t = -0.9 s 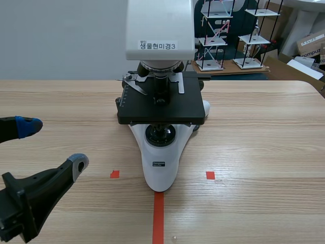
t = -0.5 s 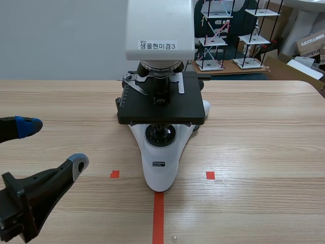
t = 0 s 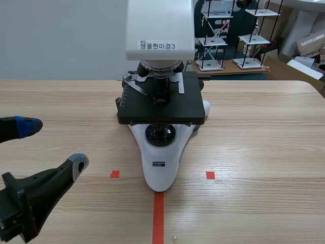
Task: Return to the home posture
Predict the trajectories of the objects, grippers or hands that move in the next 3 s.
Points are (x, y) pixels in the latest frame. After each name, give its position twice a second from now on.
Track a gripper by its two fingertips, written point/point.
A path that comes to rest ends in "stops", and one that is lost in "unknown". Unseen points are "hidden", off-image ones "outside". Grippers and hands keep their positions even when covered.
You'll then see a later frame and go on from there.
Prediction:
right gripper: outside outside (274, 63)/(233, 87) (268, 115)/(224, 139) (280, 109)/(233, 134) stops

